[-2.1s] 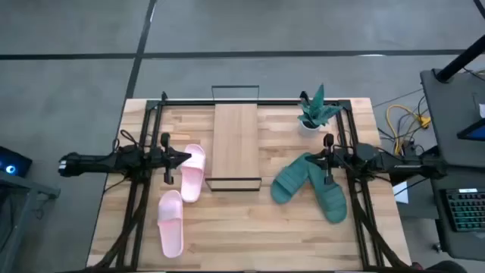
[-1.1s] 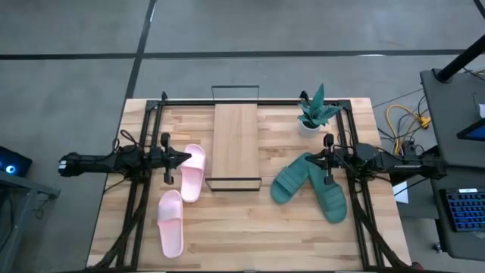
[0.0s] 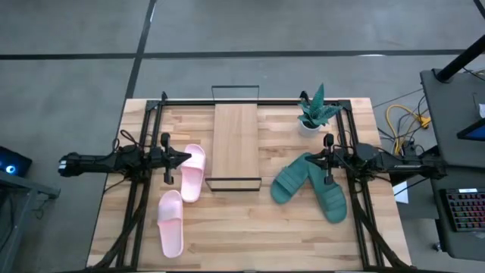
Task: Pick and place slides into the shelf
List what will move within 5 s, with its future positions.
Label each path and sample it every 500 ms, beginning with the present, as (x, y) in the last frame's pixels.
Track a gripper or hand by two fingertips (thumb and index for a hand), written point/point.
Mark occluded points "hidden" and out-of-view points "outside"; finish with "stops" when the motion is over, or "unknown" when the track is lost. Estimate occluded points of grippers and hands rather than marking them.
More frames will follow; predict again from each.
robot's left gripper: (191, 157)/(191, 157) (191, 156)/(191, 156) (191, 156)/(191, 156) (191, 156)/(191, 156) (190, 155)/(190, 155) (185, 149)/(185, 149) (187, 150)/(187, 150) (190, 152)/(190, 152) (193, 153)/(193, 153) stops
robot's right gripper: (304, 158)/(304, 158) (304, 158)/(304, 158) (304, 158)/(304, 158) (304, 158)/(304, 158) (308, 153)/(308, 153) (309, 146)/(309, 142) (312, 163)/(312, 155) (332, 192)/(331, 184) (340, 213)/(340, 206) (336, 212)/(335, 207) (335, 206)/(334, 202)

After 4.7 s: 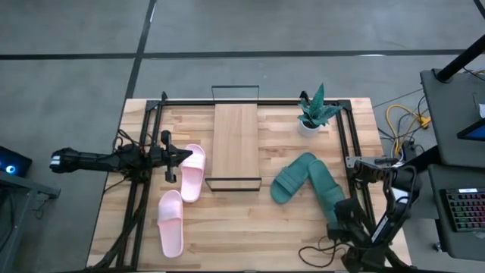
green slide: (327, 191) (327, 189) (325, 190) (313, 197) (304, 174) (298, 138) (277, 155) (245, 125) (235, 116) (231, 109) (235, 108)
green slide: (293, 178) (293, 178) (293, 178) (287, 187) (283, 193) stops
human hand: outside outside outside outside outside outside outside outside outside (266, 262)/(284, 245) (265, 252)/(283, 237)
robot's left gripper: (193, 154)/(193, 154) (193, 154)/(193, 154) (193, 154)/(193, 154) (193, 154)/(193, 154) (194, 154)/(194, 154) (190, 150)/(190, 150) (185, 147)/(185, 147) stops
robot's right gripper: (335, 209)/(334, 205) (334, 202)/(334, 198) (335, 199)/(336, 198) (326, 202)/(326, 202) (321, 187)/(321, 187) (323, 132)/(323, 132) (297, 148)/(297, 148) (264, 116)/(264, 116) (244, 106)/(244, 106) (239, 97)/(239, 97) (242, 100)/(242, 100)

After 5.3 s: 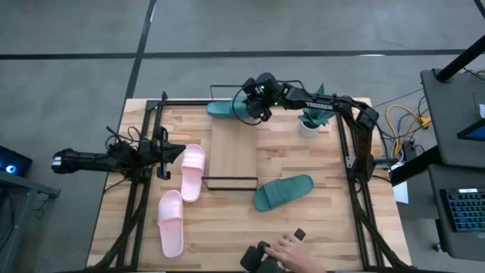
human hand: (265, 249)/(284, 236) (274, 256)/(291, 247) (283, 263)/(298, 258) (289, 268)/(304, 266) outside outside (278, 268)/(291, 263) (280, 269)/(293, 265) outside outside outside
robot's right gripper: (244, 103)/(244, 101) (249, 107)/(246, 102) (258, 101)/(256, 95) (261, 114)/(260, 110) (261, 124)/(261, 124) (255, 124)/(255, 124) (251, 122)/(251, 122) (251, 120)/(251, 120) (264, 132)/(263, 127) (280, 160)/(284, 154) (283, 187)/(287, 183)

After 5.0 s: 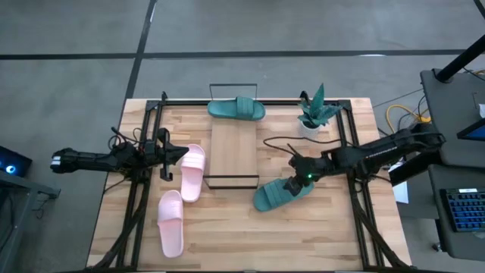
green slide: (283, 193) (283, 193) (283, 193) (283, 193) (290, 165) (289, 145) (272, 157) (249, 199) (231, 221) (223, 221) (224, 221)
robot's left gripper: (190, 150)/(190, 150) (190, 151)/(190, 151) (190, 151)/(190, 151) (190, 151)/(190, 151) (190, 150)/(190, 150) (190, 151)/(190, 151) (189, 160)/(189, 160) (182, 175)/(182, 177) (193, 175)/(188, 189) (208, 174)/(202, 188) (213, 184)/(205, 196)
robot's right gripper: (283, 187)/(287, 183) (282, 187)/(286, 184) (273, 191)/(277, 188) (275, 192)/(275, 192) (282, 169)/(282, 169) (281, 155)/(281, 155) (271, 172)/(271, 172) (258, 214)/(258, 214) (241, 229)/(241, 229) stops

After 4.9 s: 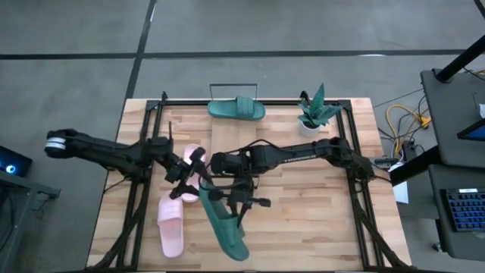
green slide: (224, 221) (225, 220) (223, 213) (221, 206) (221, 187) (228, 172) (229, 167) (230, 166) (232, 166) (233, 167) (237, 159)
robot's left gripper: (212, 183)/(204, 195) (216, 188)/(210, 196) (210, 193)/(209, 195) (199, 190)/(197, 192) (197, 174)/(196, 176) (202, 160)/(202, 162) (203, 159)/(203, 161) (207, 159)/(207, 160) (206, 159)/(206, 161) (209, 160)/(209, 161) (205, 150)/(206, 163)
robot's right gripper: (238, 229)/(237, 229) (238, 227)/(238, 227) (234, 221)/(231, 220) (237, 193)/(229, 184) (242, 186)/(236, 177) (254, 174)/(250, 165) (256, 172)/(252, 164) (255, 170)/(252, 163) (256, 169)/(253, 161) (250, 168)/(247, 162) (245, 154)/(245, 154)

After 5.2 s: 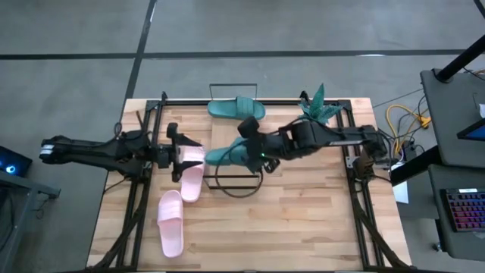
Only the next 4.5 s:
green slide: (239, 155) (238, 147) (237, 138) (236, 130) (236, 132) stops
robot's left gripper: (200, 145)/(201, 160) (189, 145)/(189, 161) (183, 144)/(183, 160) (185, 145)/(185, 161) (189, 147)/(189, 163) stops
robot's right gripper: (244, 143)/(244, 143) (238, 130)/(238, 130) (237, 121)/(237, 121) (244, 121)/(244, 121) (249, 128)/(246, 122) (257, 129)/(254, 120) (254, 147)/(252, 141) (250, 151)/(250, 151) (246, 152)/(246, 152) (243, 149)/(243, 149)

